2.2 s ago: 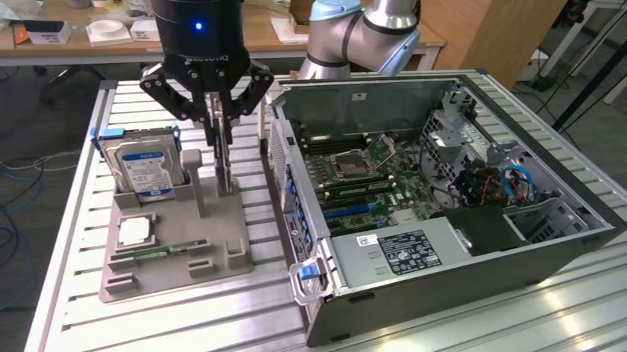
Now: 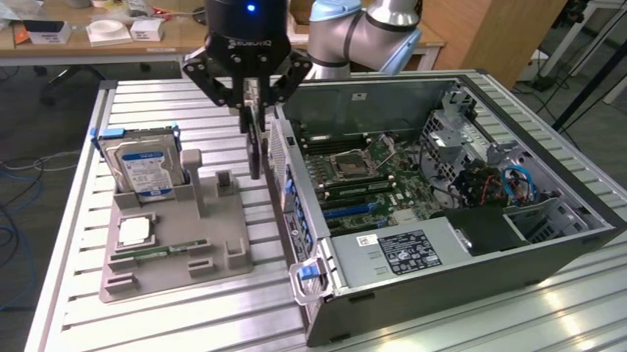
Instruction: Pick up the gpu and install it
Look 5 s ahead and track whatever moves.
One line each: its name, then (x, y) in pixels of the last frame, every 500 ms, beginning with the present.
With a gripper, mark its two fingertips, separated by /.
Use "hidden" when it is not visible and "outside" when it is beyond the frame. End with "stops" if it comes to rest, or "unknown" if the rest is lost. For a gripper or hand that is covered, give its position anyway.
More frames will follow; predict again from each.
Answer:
graphics card with black fan: (254, 130) (273, 128) (290, 125) (307, 121) (324, 118) (340, 117) (355, 116) (369, 115) (383, 114) (396, 112) (408, 110)
gripper: (260, 130)/(247, 131) (278, 128)/(265, 129) (294, 124)/(281, 125) (310, 121)/(298, 122) (327, 120)/(314, 120) (343, 118)/(331, 119) (358, 117)/(347, 117) (374, 116)/(362, 116) (388, 114)/(377, 115) (402, 113)/(392, 114) (416, 112)/(405, 112)

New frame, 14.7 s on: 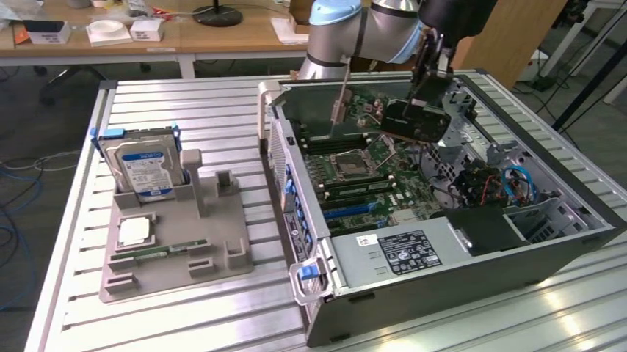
graphics card with black fan: (389, 113) (388, 115) (388, 116) (387, 117) (387, 120) (387, 121) (387, 122) (387, 124) (385, 128) (384, 133) (383, 138)
gripper: (410, 111)/(410, 118) (409, 111)/(410, 118) (408, 112)/(411, 119) (408, 113)/(411, 120) (407, 113)/(411, 121) (407, 114)/(412, 121) (407, 114)/(412, 121) (406, 117)/(411, 124) (405, 121)/(409, 128) (403, 125)/(408, 132) (402, 130)/(407, 137)

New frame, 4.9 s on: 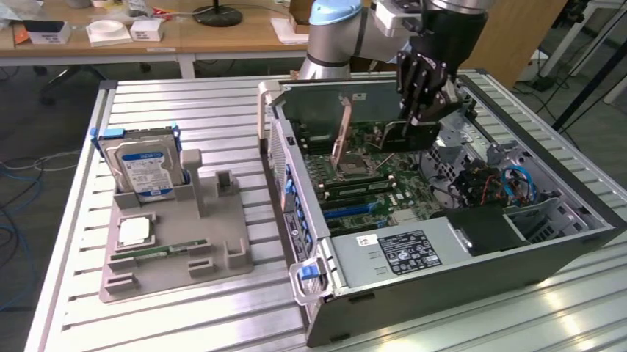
graphics card with black fan: (383, 137) (381, 142) (381, 145) (381, 146) (380, 147) (376, 151) (371, 156) (367, 161) (363, 165) (362, 169) (361, 173)
gripper: (403, 129)/(407, 136) (401, 134)/(406, 141) (401, 137)/(405, 144) (401, 137)/(405, 144) (399, 139)/(404, 146) (392, 144)/(396, 151) (388, 149)/(392, 156) (384, 154)/(388, 161) (380, 158)/(384, 165) (378, 162)/(382, 170) (377, 166)/(381, 173)

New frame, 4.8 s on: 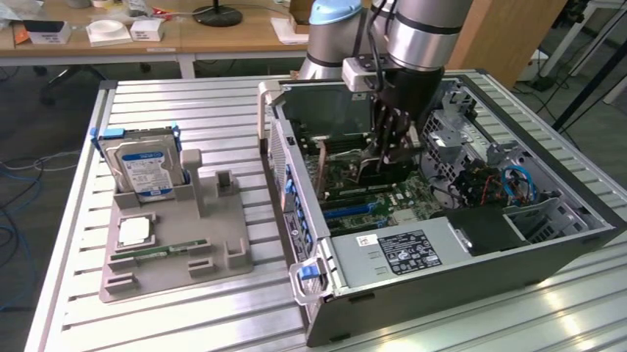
graphics card with black fan: (361, 172) (361, 174) (361, 175) (359, 178) (355, 180) (352, 183) (352, 185) stops
gripper: (378, 165)/(382, 172) (376, 168)/(381, 175) (376, 168)/(381, 175) (375, 170)/(379, 177) (370, 174)/(374, 181) (368, 177)/(372, 184) (368, 178)/(372, 185) stops

